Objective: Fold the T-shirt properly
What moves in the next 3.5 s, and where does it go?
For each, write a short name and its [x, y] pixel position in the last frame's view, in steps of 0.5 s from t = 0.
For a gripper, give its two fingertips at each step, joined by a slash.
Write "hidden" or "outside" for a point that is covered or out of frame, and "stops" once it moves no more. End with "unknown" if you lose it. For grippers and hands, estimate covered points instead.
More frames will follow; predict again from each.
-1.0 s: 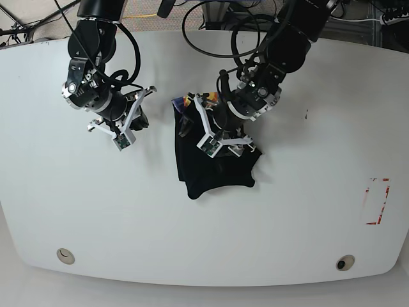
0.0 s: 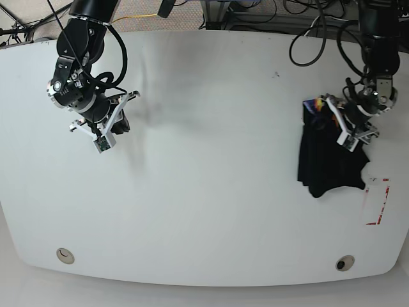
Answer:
folded black T-shirt: [332, 148] [405, 123] stops
robot's left gripper: [337, 140]/[317, 128] outside/[393, 106] outside/[401, 138] [329, 150]/[307, 137] [306, 83]/[283, 72] [294, 1]/outside [291, 2]/outside [290, 1]/outside
robot's right gripper: [126, 132]/[122, 133] [126, 131]/[122, 132] [126, 131]/[122, 132] [135, 110]/[131, 112] [134, 57]/[130, 58] outside outside outside

